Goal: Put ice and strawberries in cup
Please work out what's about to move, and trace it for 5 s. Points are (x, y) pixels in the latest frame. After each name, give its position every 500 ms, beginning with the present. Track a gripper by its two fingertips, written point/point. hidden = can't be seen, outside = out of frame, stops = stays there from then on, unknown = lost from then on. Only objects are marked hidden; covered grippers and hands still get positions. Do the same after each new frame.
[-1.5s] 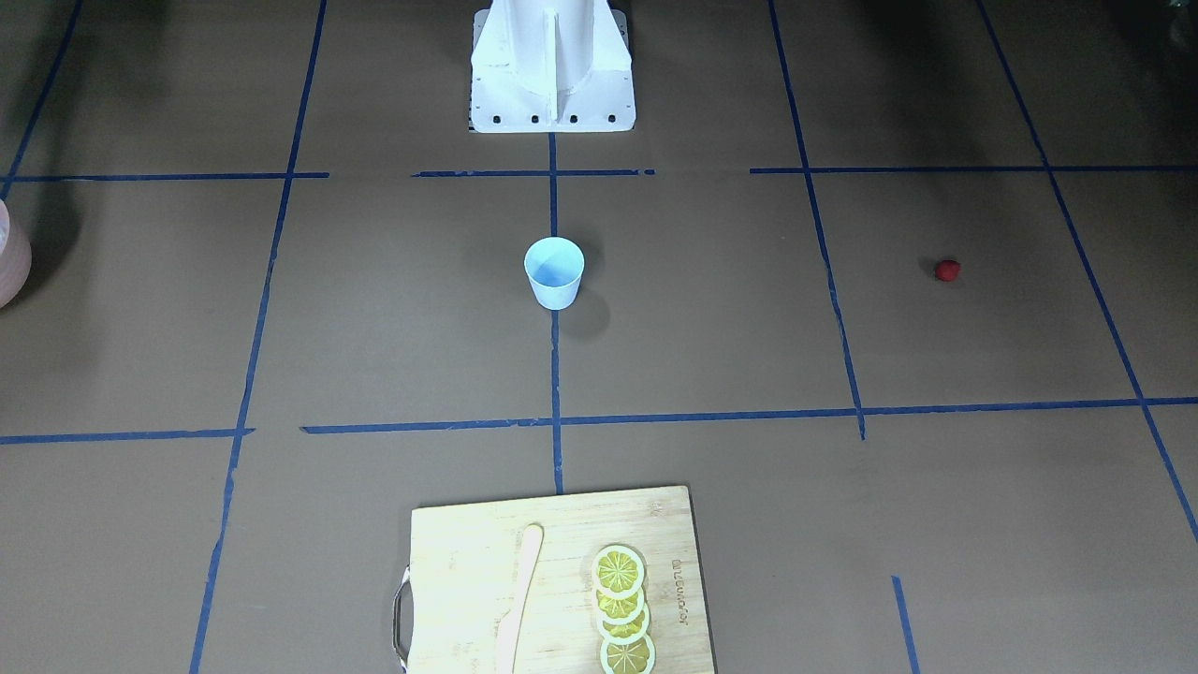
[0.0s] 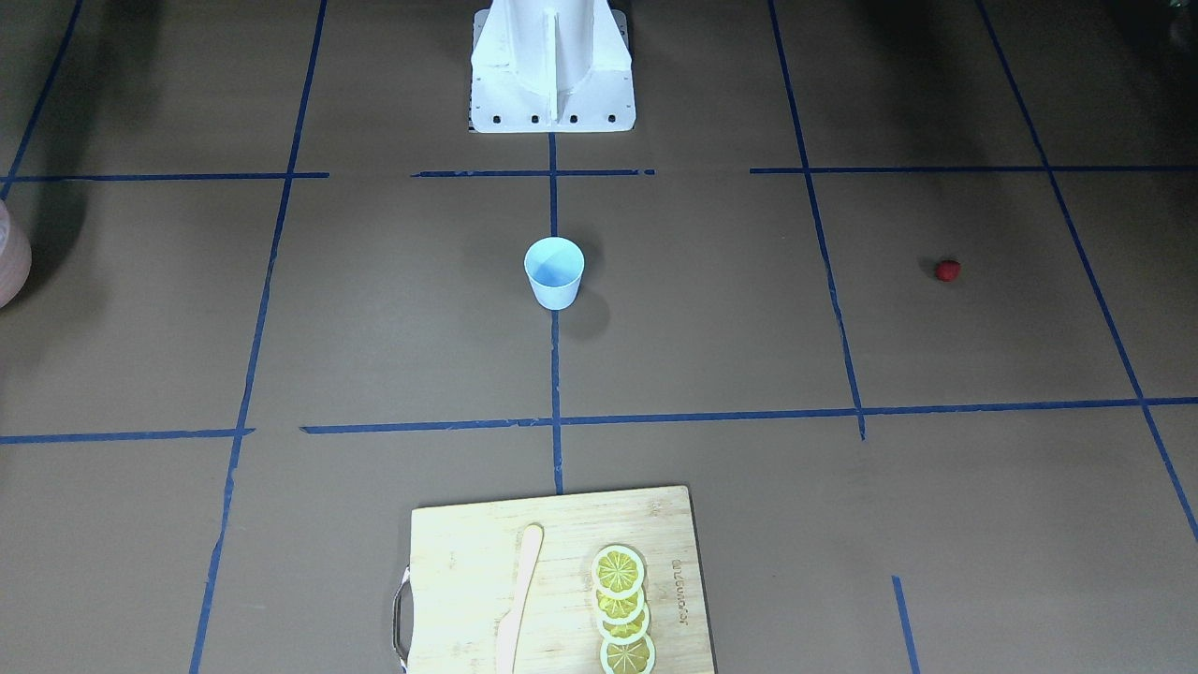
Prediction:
clear ice cube: hidden hidden hidden hidden hidden hidden hidden (279, 303) (487, 262) (530, 248) (552, 241)
robot's right gripper: outside outside outside outside outside outside (41, 315)/(22, 319) (299, 314)/(282, 317) (512, 260)/(495, 260) (562, 247)/(546, 246) (571, 246)/(537, 245)

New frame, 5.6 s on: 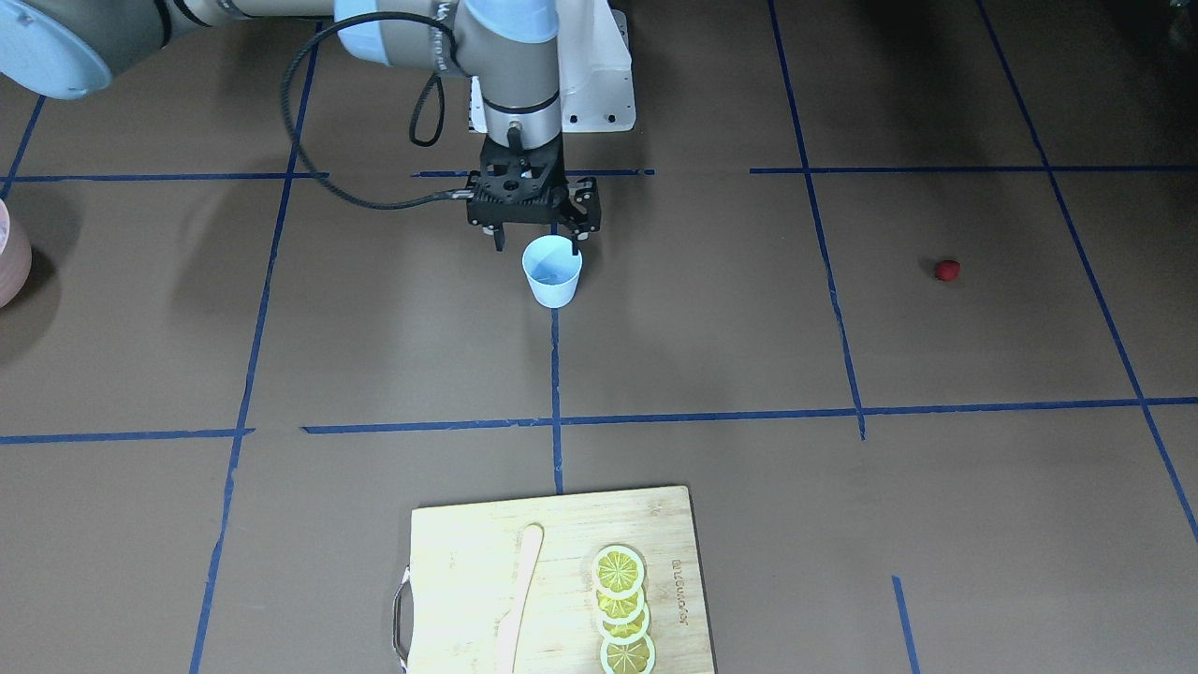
robot's right gripper: (573, 250)/(503, 248) (434, 272)/(356, 280) (198, 277)/(111, 302) (12, 239)/outside outside outside outside outside outside outside outside

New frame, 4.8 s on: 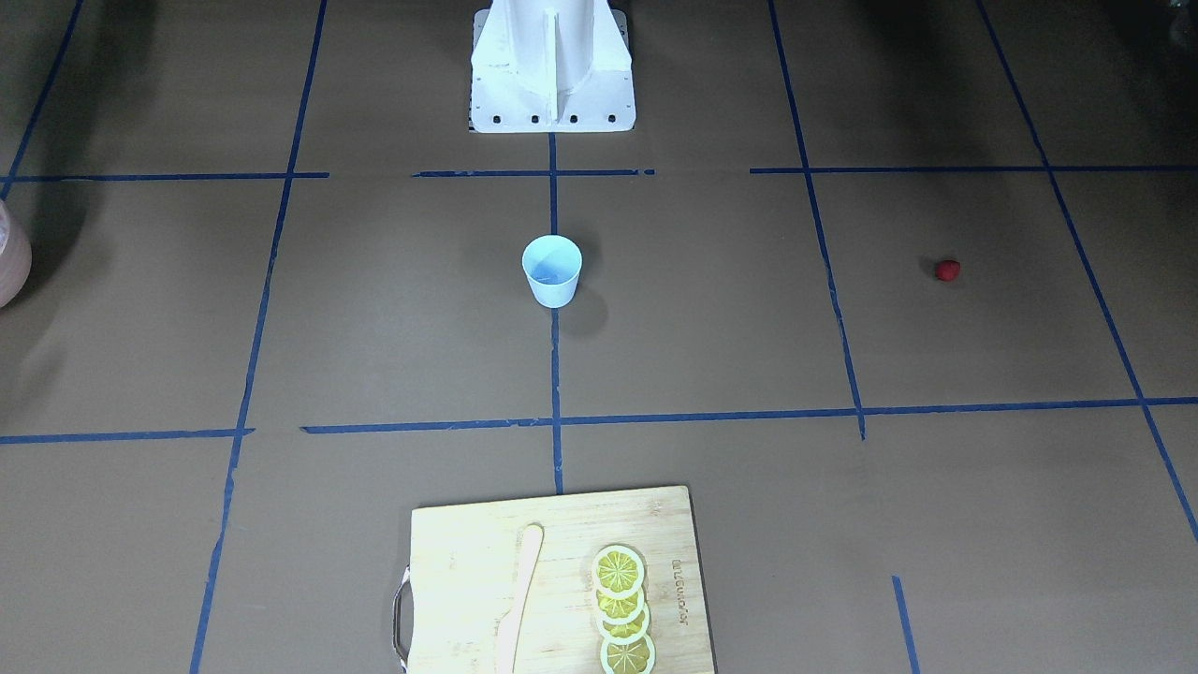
clear ice cube: hidden hidden hidden hidden hidden (208, 238) (284, 238) (394, 239) (504, 239) hidden hidden
robot's right gripper: outside outside outside outside outside (165, 241)/(138, 249) (390, 226)/(365, 230) (546, 220)/(523, 221) (559, 239)/(536, 239) (563, 241)/(533, 241) (581, 235)/(512, 236)

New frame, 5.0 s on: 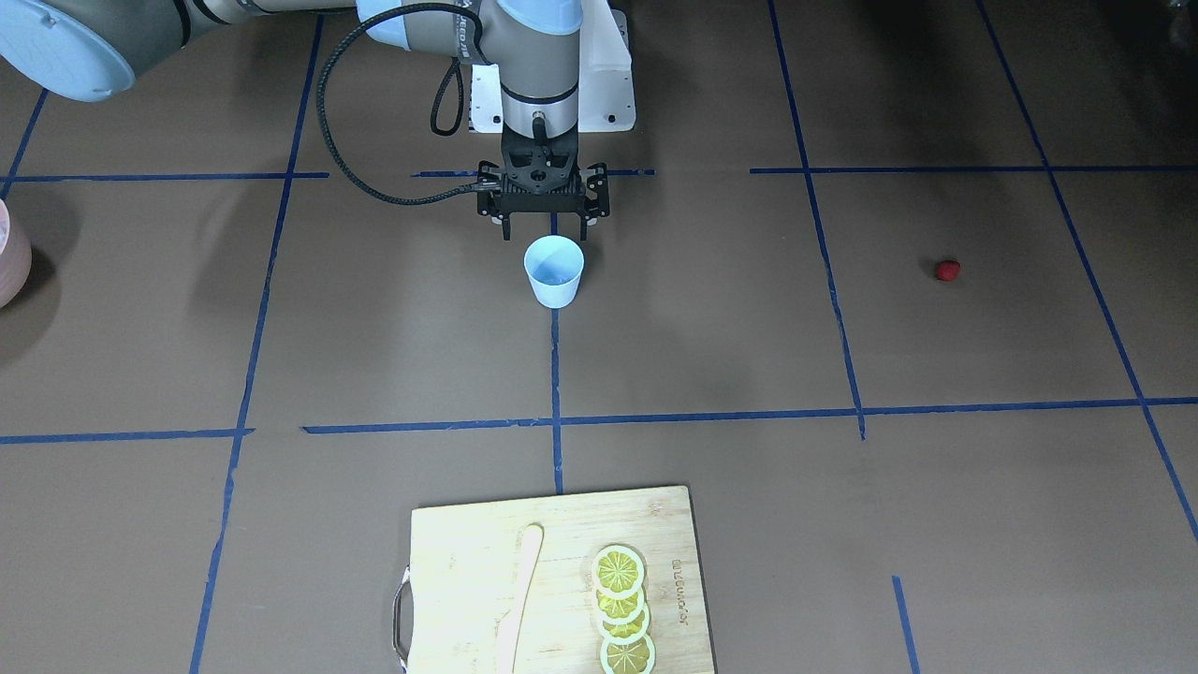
robot's right gripper: (580, 236)/(510, 236) (479, 257)/(403, 267) (262, 270)/(177, 295) (49, 252)/outside outside outside outside outside outside outside outside

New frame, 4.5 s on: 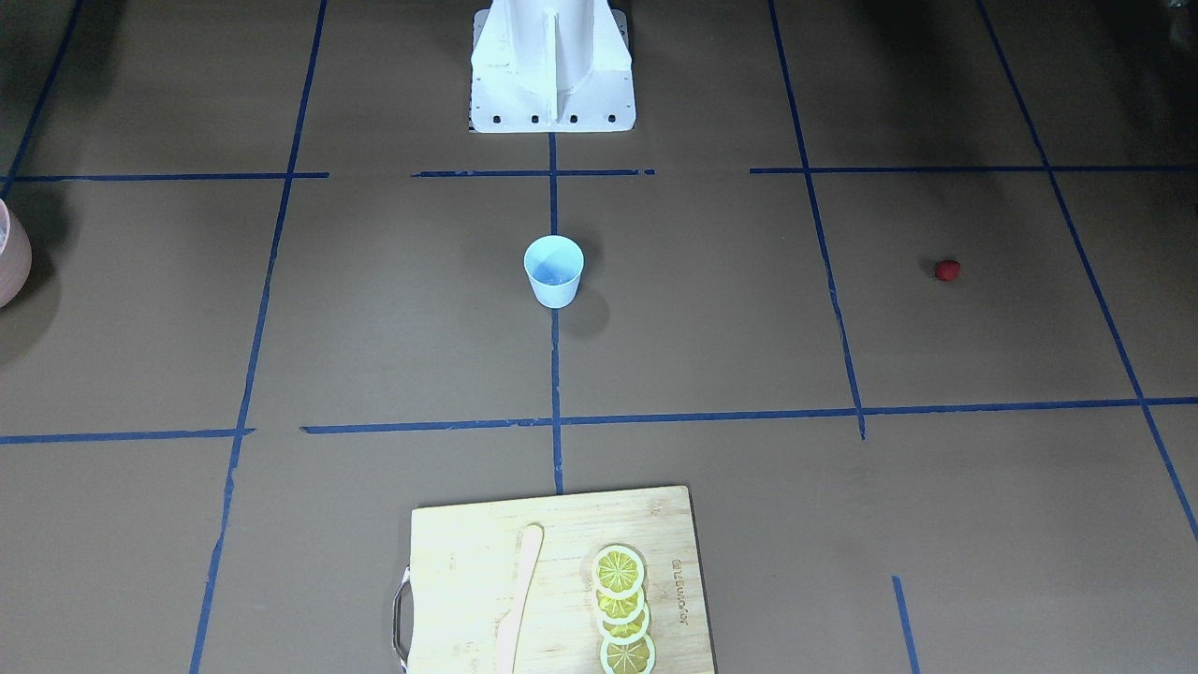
clear ice cube: hidden hidden hidden (133, 296) (285, 275) (448, 253) (546, 244) (548, 256) (551, 268) stops
robot's right gripper: outside outside outside (116, 292)/(94, 297) (378, 269)/(358, 271) (533, 241)/(514, 241) (562, 235)/(544, 235) (579, 232)/(534, 232) (592, 226)/(523, 226) (600, 223)/(530, 223) (542, 257)/(467, 260)

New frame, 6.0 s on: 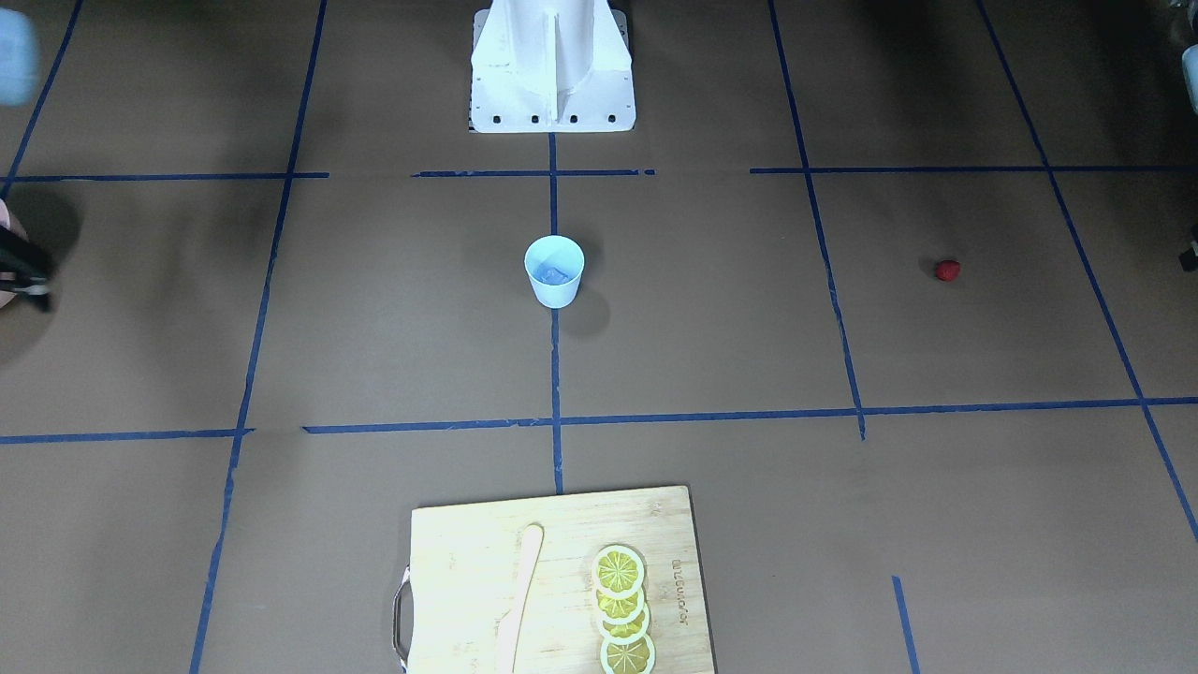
red strawberry: (947, 270) (947, 270) (947, 270) (947, 270) (947, 270) (946, 269) (945, 268) (943, 268) (925, 262) (907, 256) (893, 251)
robot's left gripper: outside/(1184, 266) outside/(1184, 271) outside/(1174, 272) (1148, 286)/(1078, 279) (1017, 290)/(955, 289) (984, 275)/(926, 272) (972, 269)/(915, 266) (961, 269)/(920, 267) (948, 255)/(929, 253) (941, 241)/(921, 239) (888, 254)/(866, 253)
robot's right gripper: (52, 312)/outside outside outside outside outside outside outside outside outside stops

